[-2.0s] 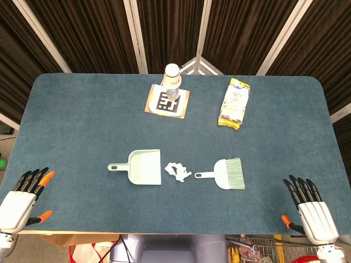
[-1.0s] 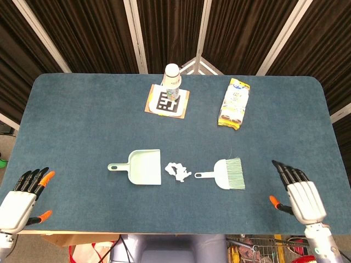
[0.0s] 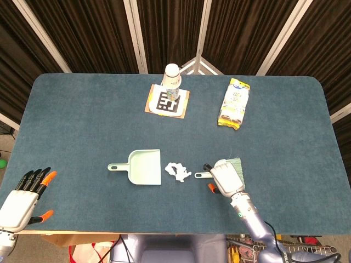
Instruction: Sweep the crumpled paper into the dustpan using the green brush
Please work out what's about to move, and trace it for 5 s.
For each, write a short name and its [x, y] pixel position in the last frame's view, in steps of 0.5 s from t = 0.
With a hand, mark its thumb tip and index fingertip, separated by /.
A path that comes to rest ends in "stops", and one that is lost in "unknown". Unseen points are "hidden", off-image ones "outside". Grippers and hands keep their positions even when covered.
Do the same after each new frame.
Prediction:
green hand brush: [225, 174] [225, 174] [226, 174] [226, 174] [214, 169] [210, 163] [212, 160] [214, 159] [216, 159] [215, 160] [209, 163]
pale green dustpan: [140, 167] [140, 167] [140, 167] [140, 167] [140, 167] [140, 167] [140, 167] [140, 167] [140, 167] [141, 168] [147, 171]
left robot hand: [53, 211]/[56, 172] [53, 210]/[56, 171] [53, 210]/[57, 171] [54, 210]/[58, 171] [59, 209]/[66, 170] [80, 197]/[91, 161] [100, 180]/[109, 154] [109, 175]/[116, 150] [113, 174]/[119, 154] [118, 174]/[124, 156] [126, 175]/[131, 157]
right robot hand: [209, 185]/[205, 167] [206, 180]/[201, 165] [209, 179]/[206, 167] [210, 179]/[208, 166] [204, 173]/[204, 160] [205, 165]/[205, 153] [209, 162]/[209, 151] [212, 161]/[212, 151] [214, 161]/[214, 150] [213, 162]/[213, 152] [208, 165]/[208, 155]

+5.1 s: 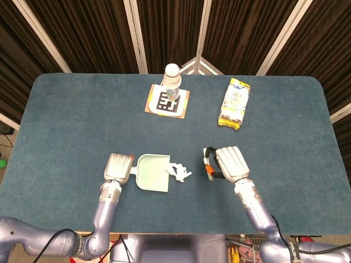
green hand brush: [208, 163] [194, 172] [164, 181] [172, 177] [179, 179] [163, 186] [158, 182] [173, 168] [199, 159] [235, 144] [234, 158]
pale green dustpan: [148, 172] [150, 173] [155, 175] [157, 177] [157, 178] stops
crumpled white paper: [178, 172] [177, 172] [157, 180] [157, 182] stops
left robot hand: [127, 176]/[132, 157] [130, 176]/[134, 158] [135, 178]/[139, 161] [137, 180]/[142, 162] [138, 181]/[142, 163] [140, 181]/[144, 164] [140, 182]/[145, 161] [136, 182]/[141, 152] [125, 171]/[129, 137] [99, 169]/[100, 128] [89, 176]/[90, 135]
right robot hand: [207, 166]/[207, 156] [189, 175]/[189, 163] [159, 184]/[158, 173] [167, 180]/[166, 169] [175, 181]/[174, 171] [159, 190]/[158, 179] [154, 185]/[153, 175] [169, 172]/[169, 161] [197, 161]/[198, 151] [231, 148]/[233, 137] [230, 168]/[225, 151]

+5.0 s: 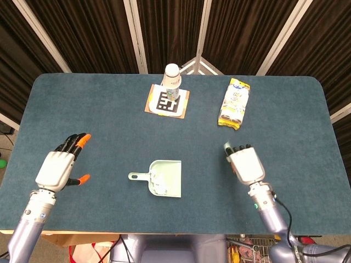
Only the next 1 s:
green hand brush: [235, 157] [223, 169] [223, 169]
left robot hand: [89, 175]/[90, 135] [85, 184]/[86, 143] [72, 203]/[75, 163]
right robot hand: [233, 165]/[228, 150] [206, 196]/[195, 165] [246, 195]/[243, 161]

